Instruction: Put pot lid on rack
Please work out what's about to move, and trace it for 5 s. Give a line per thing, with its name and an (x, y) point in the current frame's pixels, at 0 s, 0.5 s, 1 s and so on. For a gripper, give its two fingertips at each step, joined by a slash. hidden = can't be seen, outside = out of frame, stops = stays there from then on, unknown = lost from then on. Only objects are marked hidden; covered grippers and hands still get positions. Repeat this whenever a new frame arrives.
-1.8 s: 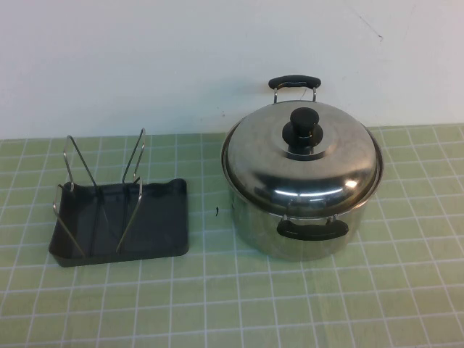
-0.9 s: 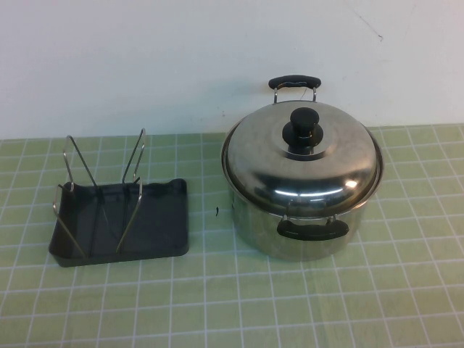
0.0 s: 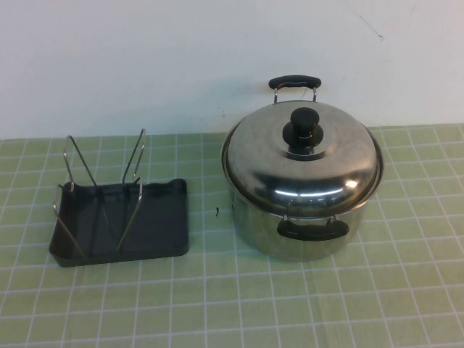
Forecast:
steel pot lid with black knob: (302, 157) (302, 157) (302, 157) (302, 156) (303, 154) (304, 153) (300, 84) (116, 217) (62, 257) (33, 261) (22, 154)
robot's left gripper: outside outside outside outside outside outside outside (29, 271)/outside (30, 283)/(21, 284) (44, 291)/(37, 293) (32, 164)/(39, 162)
robot's right gripper: outside outside outside (345, 89)/(345, 89) (290, 110)/(322, 81) (284, 117)/(301, 101) (288, 41)/(308, 15) (97, 156)/(111, 107) (41, 230)/(54, 178) (21, 255)/(39, 150) outside

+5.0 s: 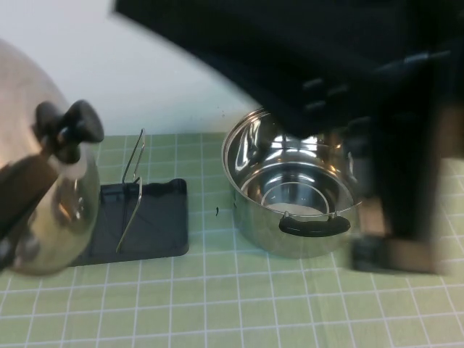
steel pot lid with black knob: (22, 154) (79, 150) (100, 162) (98, 173) stops
robot's left gripper: (32, 164)/(39, 162) (108, 132)/(116, 131) (129, 167)/(137, 167) (88, 136)/(125, 141) outside outside outside outside outside outside outside
robot's right gripper: outside (298, 184)/(298, 184) (300, 207)/(300, 206) (297, 155)/(297, 154) outside outside outside outside outside stops

